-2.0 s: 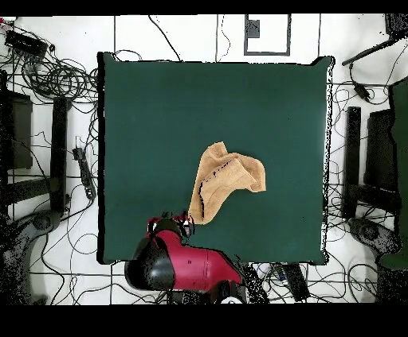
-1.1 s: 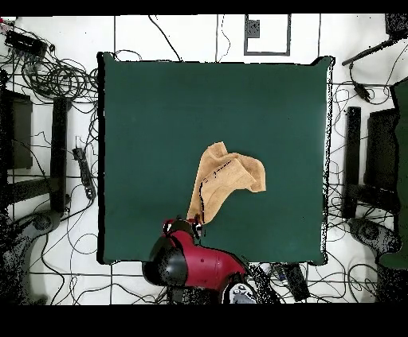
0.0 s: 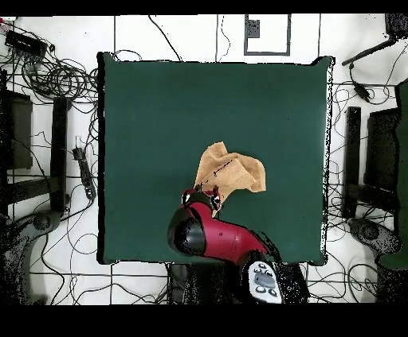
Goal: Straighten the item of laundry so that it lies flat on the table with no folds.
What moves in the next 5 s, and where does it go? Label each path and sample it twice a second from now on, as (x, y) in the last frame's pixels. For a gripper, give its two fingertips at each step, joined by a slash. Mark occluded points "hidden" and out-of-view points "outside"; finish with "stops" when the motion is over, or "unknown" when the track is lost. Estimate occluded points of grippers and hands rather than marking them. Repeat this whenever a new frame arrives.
tan towel: (224, 179) (224, 179) (224, 179) (224, 179) (224, 179) (226, 179) (228, 183) (230, 187) (232, 191) (233, 196) (233, 196)
gripper: (200, 187)/(212, 188) (207, 180)/(219, 181) (206, 181)/(218, 182) (212, 182)/(212, 182) (213, 182)/(213, 182) (221, 187)/(221, 187) (233, 201)/(233, 201) (236, 210)/(236, 210) (241, 222)/(241, 222) (243, 229)/(243, 229) (240, 219)/(240, 219)

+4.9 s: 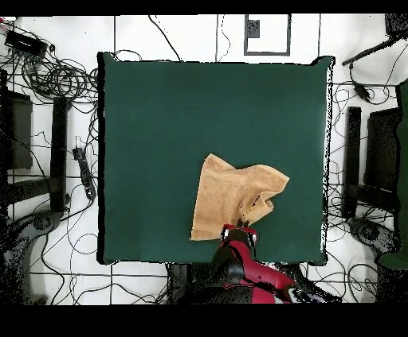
tan towel: (234, 196) (231, 192) (231, 186) stops
gripper: (241, 221)/(241, 221) (234, 208)/(234, 208) (232, 198)/(232, 198) (225, 196)/(238, 197) (226, 194)/(238, 195) (218, 183)/(231, 185) (199, 177)/(213, 179) (200, 171)/(213, 173) (206, 168)/(218, 173) (205, 161)/(215, 168) (201, 155)/(212, 163)

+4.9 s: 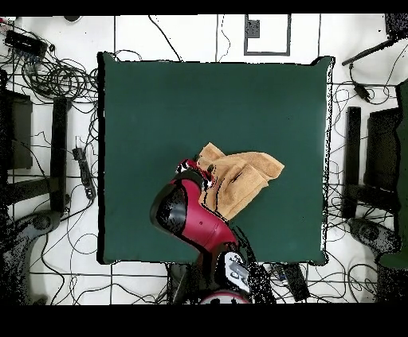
tan towel: (231, 184) (231, 184) (231, 184) (231, 184) (231, 184) (231, 183) (231, 182) (232, 180) (233, 176) (232, 169) (230, 162)
gripper: (200, 156)/(210, 164) (208, 153)/(218, 161) (211, 152)/(220, 159) (210, 149)/(219, 157) (205, 152)/(214, 160) (208, 152)/(217, 160) (209, 151)/(218, 159) (216, 153)/(216, 153) (217, 148)/(217, 149) (215, 141)/(215, 141) (211, 135)/(211, 135)

